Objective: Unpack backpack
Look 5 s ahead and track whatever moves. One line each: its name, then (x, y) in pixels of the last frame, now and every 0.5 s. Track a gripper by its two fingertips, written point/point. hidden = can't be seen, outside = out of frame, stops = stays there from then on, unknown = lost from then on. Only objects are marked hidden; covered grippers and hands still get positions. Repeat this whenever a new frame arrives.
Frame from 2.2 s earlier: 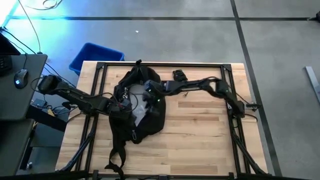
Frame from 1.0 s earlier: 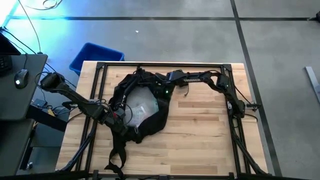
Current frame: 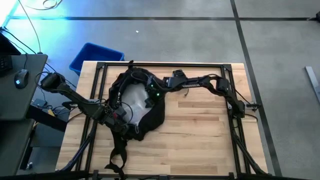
black backpack: (137, 103) (137, 103) (132, 98) (131, 98) (133, 100) (133, 100) (130, 96) (129, 93) (129, 96) (129, 98) (129, 99)
white mesh pouch with teal trim: (138, 104) (137, 103) (132, 96) (130, 94) (133, 92) (133, 91) (130, 89) (134, 90) (150, 98) (165, 107) (175, 112)
robot's left gripper: (126, 122)/(126, 122) (126, 121)/(126, 121) (131, 122)/(131, 122) (129, 124)/(129, 125) (130, 125)/(130, 126) (133, 121)/(133, 122) (124, 116)/(124, 117) (113, 111)/(113, 112) (111, 117)/(112, 118) (133, 110)/(134, 111) (141, 104)/(142, 104)
robot's right gripper: (146, 108)/(149, 105) (140, 107)/(142, 106) (130, 84)/(130, 84) (130, 79)/(130, 79) (132, 75)/(132, 75) (128, 73)/(128, 73) (134, 78)/(134, 78) (155, 92)/(155, 92) (171, 93)/(171, 93) (178, 108)/(178, 108) (178, 104)/(178, 103)

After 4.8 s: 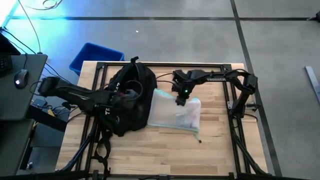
small grey box: (181, 119) (181, 119) (181, 120) (181, 120) (180, 120) (178, 120) (176, 120) (174, 120) (174, 120) hidden hidden
robot's left gripper: (144, 105)/(145, 106) (131, 101)/(132, 102) (142, 89)/(143, 90) (147, 83)/(147, 84) (155, 119)/(155, 120) (169, 130)/(169, 131) (169, 130)/(169, 131) (170, 130)/(170, 131) (173, 128)/(173, 128) (178, 122)/(178, 122) (179, 112)/(180, 116)
robot's right gripper: (177, 105)/(177, 105) (179, 102)/(180, 99) (185, 109)/(184, 104) (200, 133)/(196, 128) (204, 131)/(201, 125) (199, 130)/(196, 124) (194, 130)/(192, 125) (187, 131)/(186, 128) (188, 127)/(188, 127) (186, 119)/(186, 119) (183, 111)/(183, 111)

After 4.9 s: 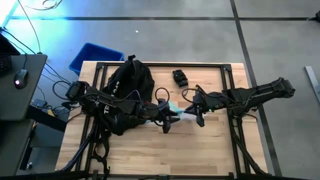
white mesh pouch with teal trim: (176, 112) (175, 112) (175, 113) (175, 113) (178, 116) (176, 118) (173, 120) (171, 121) (173, 121) (174, 118) (171, 122)
robot's left gripper: (179, 114)/(180, 118) (178, 107)/(178, 107) (180, 112)/(180, 112) (179, 113)/(179, 113) (164, 115)/(164, 115) (140, 124)/(140, 124) (132, 128)/(132, 128) (153, 123)/(153, 124) (166, 115)/(169, 122) (169, 121)/(169, 123) (169, 129)/(169, 129)
robot's right gripper: (184, 112)/(184, 112) (183, 112)/(183, 112) (185, 114)/(185, 114) (182, 118)/(181, 114) (186, 116)/(186, 116) (195, 108)/(195, 108) (189, 115)/(189, 115) (183, 121)/(183, 121) (187, 125)/(187, 125) (191, 125)/(191, 125) (188, 117)/(188, 115)

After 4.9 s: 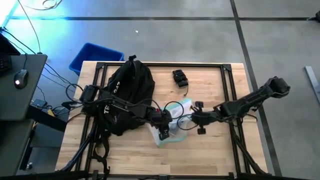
white mesh pouch with teal trim: (171, 123) (171, 118) (172, 115) (168, 115) (162, 116) (160, 115) (157, 115) (157, 115) (158, 116) (159, 117) (161, 118)
purple packet: (179, 125) (178, 121) (178, 117) hidden hidden hidden hidden (174, 121) (178, 115) (186, 106) (193, 96)
small grey box: (174, 128) (174, 123) (177, 119) (175, 121) hidden hidden hidden (164, 123) stops
robot's left gripper: (169, 129)/(169, 129) (168, 123)/(168, 123) (175, 118)/(175, 118) (169, 122)/(169, 122) (157, 121)/(157, 121) (157, 123)/(157, 123) (157, 126)/(157, 126) (157, 125)/(157, 125) (158, 121)/(158, 121) (160, 119)/(160, 119) (160, 123)/(160, 123)
robot's right gripper: (188, 119)/(188, 118) (197, 111)/(198, 104) (187, 123)/(189, 116) (175, 117)/(180, 112) (167, 120)/(171, 114) (164, 119)/(169, 114) (166, 116)/(170, 112) (171, 120)/(171, 120) (195, 126)/(195, 126) (205, 111)/(205, 111) (201, 100)/(203, 99)

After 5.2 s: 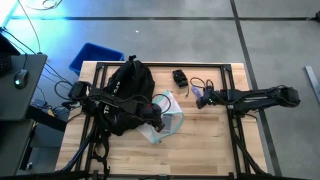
white mesh pouch with teal trim: (162, 118) (160, 117) (159, 117) (157, 117) (156, 117) stops
small grey box: (166, 123) (165, 123) (163, 123) (161, 123) (160, 123) stops
robot's left gripper: (160, 122)/(160, 122) (155, 118)/(155, 118) (156, 116)/(156, 116) (152, 118)/(152, 118) (153, 119)/(153, 119) (154, 119)/(154, 119) (152, 119)/(152, 119) (151, 121)/(151, 121) stops
robot's right gripper: (198, 100)/(202, 98) (188, 123)/(187, 117) (169, 129)/(169, 128) (169, 128)/(169, 128) (172, 123)/(173, 122) (160, 126)/(167, 119) (161, 124)/(169, 118) (164, 123)/(172, 117) (161, 125)/(168, 118) (161, 121)/(168, 115) (162, 121)/(170, 114)

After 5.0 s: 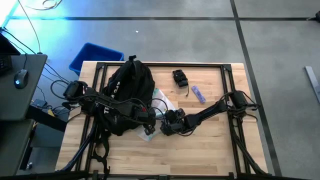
white mesh pouch with teal trim: (154, 116) (154, 116) (154, 116) (154, 116) (154, 116) (154, 116) (154, 116) (155, 116) (157, 115) (159, 114) (161, 112)
small grey box: (158, 123) hidden hidden hidden hidden hidden (193, 116) (195, 99) (194, 83) (194, 82) (195, 84)
robot's left gripper: (151, 122)/(151, 122) (151, 122)/(151, 122) (150, 122)/(150, 122) (150, 123)/(150, 123) (150, 123)/(150, 123) (150, 122)/(150, 122) (151, 122)/(151, 122) (154, 122)/(154, 122) (157, 120)/(157, 120) (161, 119)/(161, 119) (164, 115)/(164, 115)
robot's right gripper: (162, 121)/(170, 114) (160, 121)/(167, 114) (157, 123)/(165, 116) (158, 124)/(164, 117) (160, 121)/(167, 116) (167, 122)/(168, 121) (190, 131)/(190, 130) (196, 103)/(197, 103) (194, 85)/(197, 84) (186, 90)/(189, 86) (177, 119)/(178, 113)

